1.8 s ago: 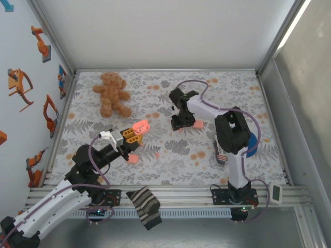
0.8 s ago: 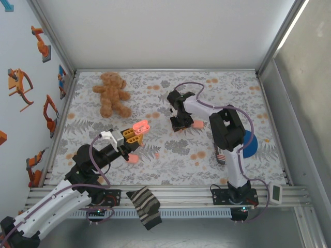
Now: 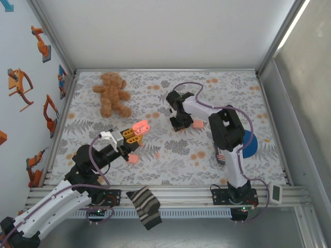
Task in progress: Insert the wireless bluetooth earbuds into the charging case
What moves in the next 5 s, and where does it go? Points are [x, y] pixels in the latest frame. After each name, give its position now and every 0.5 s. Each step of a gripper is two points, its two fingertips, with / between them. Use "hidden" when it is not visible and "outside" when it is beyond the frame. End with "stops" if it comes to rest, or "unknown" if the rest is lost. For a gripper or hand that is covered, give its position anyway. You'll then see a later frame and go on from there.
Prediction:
pink charging case: [141, 128] [142, 128] [147, 123] [154, 117] [159, 114] [161, 111] stops
pink earbud: [180, 130] hidden hidden hidden hidden [167, 103] [165, 104] [165, 104] [165, 104] [165, 106] [165, 107]
robot's left gripper: [139, 132]/[141, 135] [140, 132]/[142, 135] [144, 129]/[146, 133] [153, 121]/[155, 124] [158, 118]/[160, 120] [160, 115]/[163, 118] stops
robot's right gripper: [178, 130]/[182, 129] [178, 128]/[181, 126] [178, 111]/[181, 110] [176, 102]/[180, 101] [169, 101]/[173, 99] [167, 103]/[171, 101] [166, 105]/[170, 103] [166, 105]/[169, 103] [165, 107]/[169, 104] [164, 108]/[170, 105] [163, 103]/[173, 97]

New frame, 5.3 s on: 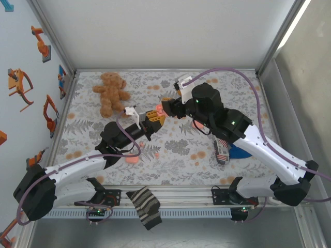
pink charging case: [163, 110] [161, 110] [156, 113] [154, 116] [155, 116] [157, 117] [158, 118] [157, 120] [157, 122] [158, 124] [158, 125]
pink earbud: hidden [164, 109] [160, 112] [158, 116] hidden hidden hidden hidden hidden hidden hidden
robot's left gripper: [162, 114]/[164, 117] [160, 114]/[162, 117] [154, 118]/[156, 121] [153, 121]/[155, 125] [157, 122]/[159, 125] [157, 121]/[159, 125] [157, 121]/[159, 124] [156, 121]/[158, 124] [154, 124]/[156, 127] [155, 127]/[156, 130] [155, 127]/[156, 131]
robot's right gripper: [164, 99]/[177, 92] [168, 104]/[188, 94] [176, 99]/[191, 93] [163, 109]/[171, 103] [157, 115]/[163, 108] [157, 116]/[161, 111] [158, 116]/[162, 111] [163, 116]/[169, 108] [172, 126]/[177, 108] [167, 133]/[168, 115] [163, 132]/[164, 118]

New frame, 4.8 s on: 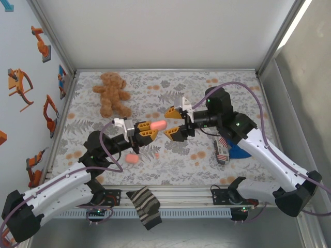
pink charging case: [158, 125] [158, 125] [158, 125] [158, 122] [164, 123] [177, 134] [181, 139] [181, 143] [181, 144] stops
robot's left gripper: [155, 127]/[156, 131] [155, 127]/[156, 131] [155, 127]/[156, 131] [151, 121]/[157, 136] [126, 117]/[142, 134] [112, 119]/[131, 132] [110, 120]/[129, 133] [111, 121]/[130, 135] [112, 122]/[130, 135] [112, 122]/[130, 135] [103, 120]/[124, 130]
robot's right gripper: [165, 133]/[165, 118] [162, 131]/[163, 121] [162, 128]/[162, 124] [162, 125]/[162, 121] [167, 125]/[169, 123] [180, 136]/[182, 135] [184, 139]/[186, 138] [182, 143]/[185, 143] [181, 144]/[183, 144] [180, 143]/[186, 142] [181, 136]/[191, 133]

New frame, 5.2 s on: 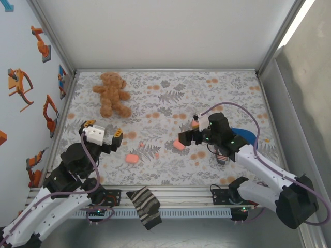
pink charging case: [132, 159] [132, 159] [132, 159] [132, 159] [132, 159] [132, 159] [131, 159] [135, 156] [146, 140] [160, 120] [163, 120]
robot's left gripper: [96, 120]/[118, 128] [87, 120]/[110, 125] [75, 121]/[98, 123] [79, 126]/[100, 125] [79, 126]/[99, 125] [79, 125]/[100, 125] [80, 125]/[100, 125] [81, 125]/[101, 125] [94, 120]/[112, 122] [115, 114]/[122, 120] [135, 119]/[136, 128]
robot's right gripper: [179, 135]/[192, 129] [165, 145]/[177, 132] [148, 158]/[156, 140] [136, 164]/[139, 147] [134, 167]/[137, 151] [133, 165]/[136, 153] [132, 163]/[134, 156] [135, 160]/[136, 153] [142, 141]/[145, 133] [161, 123]/[165, 114] [164, 125]/[168, 116]

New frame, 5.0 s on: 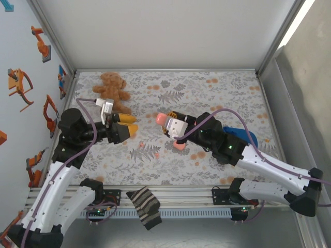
pink charging case: [163, 120] [163, 121] [163, 121] [162, 121] [162, 120] [160, 119] [152, 120] [148, 122] stops
robot's left gripper: [135, 119]/[137, 128] [151, 122]/[153, 128] [158, 125]/[159, 130] [159, 124]/[160, 128] [160, 124]/[161, 126] [159, 122]/[160, 123] [149, 124]/[150, 127] [145, 125]/[147, 129] [146, 126]/[147, 130] stops
robot's right gripper: [164, 126]/[168, 116] [165, 127]/[168, 117] [164, 127]/[167, 118] [163, 127]/[166, 118] [163, 127]/[166, 118] [163, 130]/[169, 114] [166, 131]/[179, 109] [160, 131]/[171, 108] [153, 127]/[164, 105] [155, 120]/[168, 99] [157, 116]/[170, 95]

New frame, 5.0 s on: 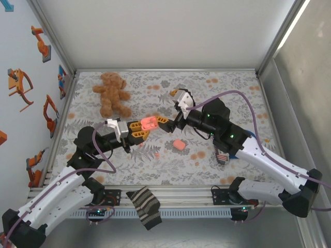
pink charging case: [149, 123] [144, 129] [137, 133] [137, 133] [138, 133] [138, 133] [139, 134] [139, 133] [140, 130] [141, 127] [141, 125]
robot's left gripper: [147, 127]/[148, 132] [142, 131]/[143, 136] [135, 136]/[137, 140] [135, 136]/[137, 140] [136, 135]/[137, 140] [136, 135]/[138, 139] [136, 136]/[138, 140] [136, 136]/[138, 140] [136, 135]/[138, 139] [136, 132]/[138, 136] [140, 128]/[142, 131]
robot's right gripper: [157, 116]/[170, 95] [172, 102]/[188, 89] [158, 117]/[168, 115] [142, 135]/[148, 134] [139, 143]/[143, 142] [138, 145]/[143, 144] [140, 145]/[142, 144] [141, 145]/[143, 144] [145, 137]/[147, 136] [159, 120]/[161, 118] [169, 112]/[171, 111]

